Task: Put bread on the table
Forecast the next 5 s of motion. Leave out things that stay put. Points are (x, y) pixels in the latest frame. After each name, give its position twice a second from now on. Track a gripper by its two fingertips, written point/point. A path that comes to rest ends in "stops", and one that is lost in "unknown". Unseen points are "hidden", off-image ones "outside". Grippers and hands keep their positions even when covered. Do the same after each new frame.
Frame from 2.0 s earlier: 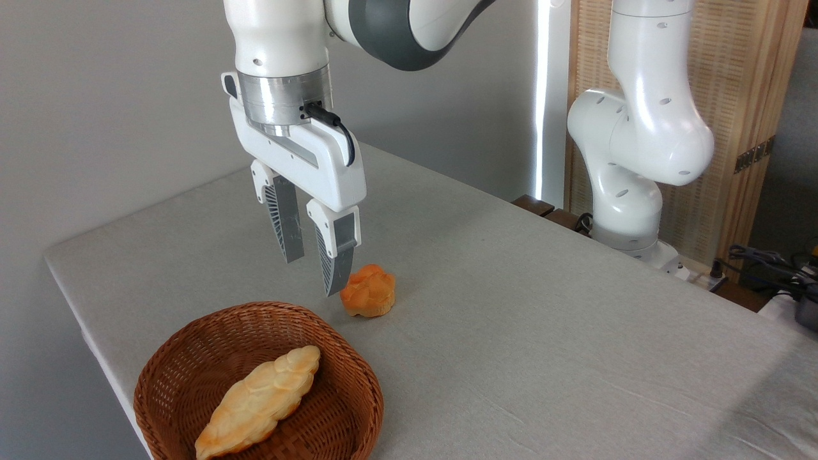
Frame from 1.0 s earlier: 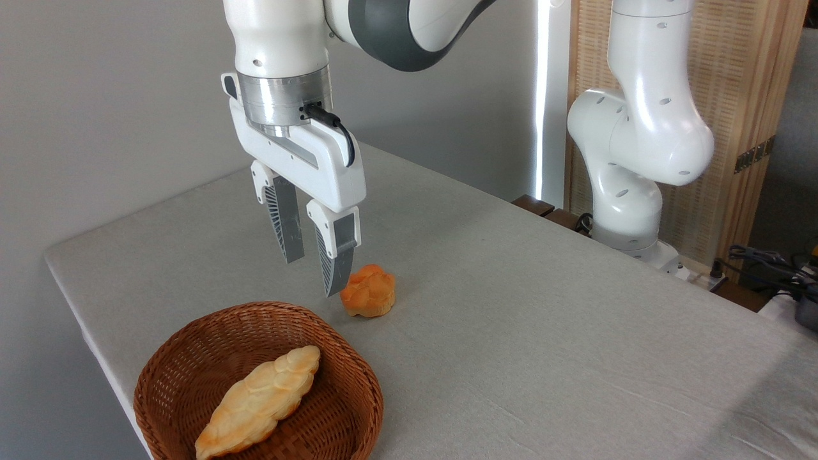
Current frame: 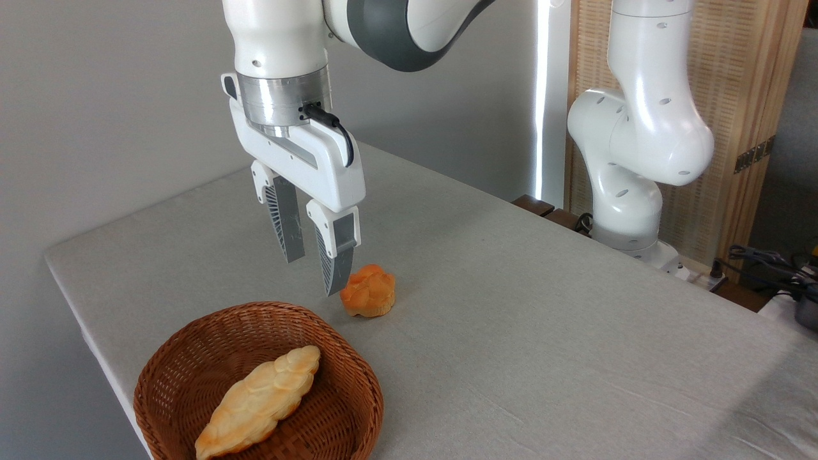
robot gripper: (295, 259)/(332, 294) (295, 259)/(334, 293) (295, 259)/(334, 293) (294, 260)/(332, 293) (285, 269)/(324, 304) (267, 310)/(305, 347) (259, 353)/(297, 391) (257, 376)/(295, 415) (255, 376)/(292, 414) (253, 376)/(289, 413) (251, 376)/(286, 412)

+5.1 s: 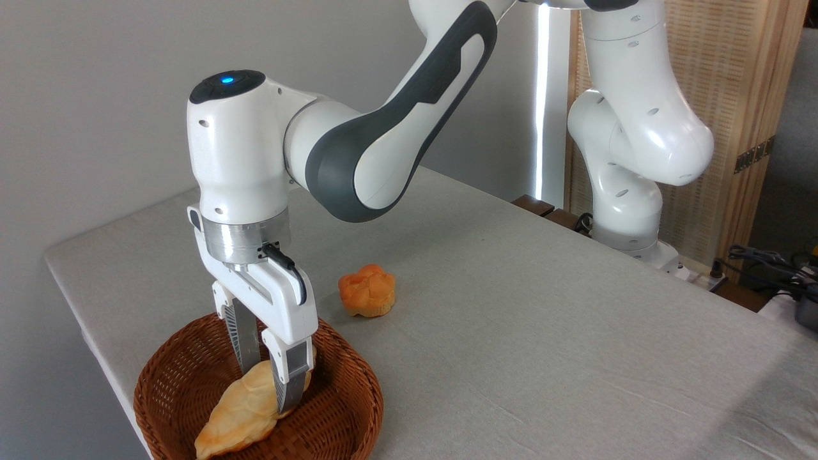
long braided bread loaf: (256, 402) (256, 402) (255, 401) (251, 396) (239, 374) (261, 332) (317, 298) (374, 287) (403, 296) (408, 306) (414, 317)
robot gripper: (251, 376)/(285, 411) (251, 376)/(285, 411) (253, 376)/(280, 407) (253, 372)/(272, 396) (243, 344)/(262, 368) (263, 300)/(284, 326) (317, 268)/(339, 293) (369, 260)/(394, 284) (395, 273)/(422, 296) (397, 281)/(427, 305) (389, 279)/(427, 309)

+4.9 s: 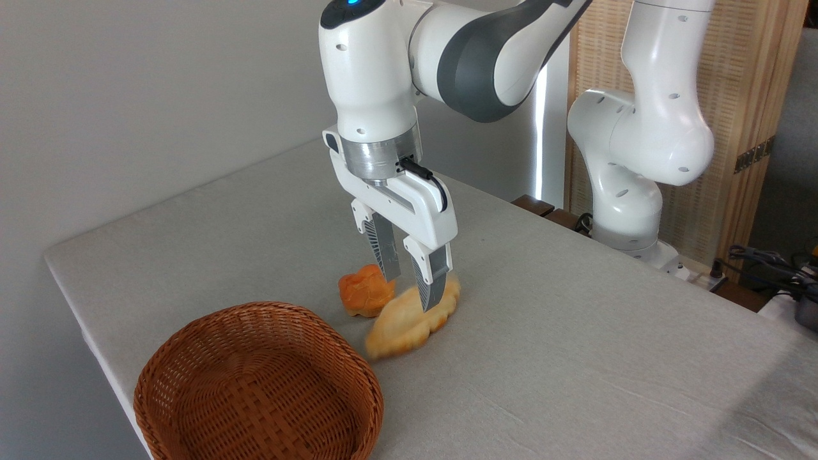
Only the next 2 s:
robot gripper: (391, 280)/(428, 309) (382, 276)/(422, 308) (337, 261)/(379, 293) (301, 264)/(345, 297) (288, 268)/(331, 302)

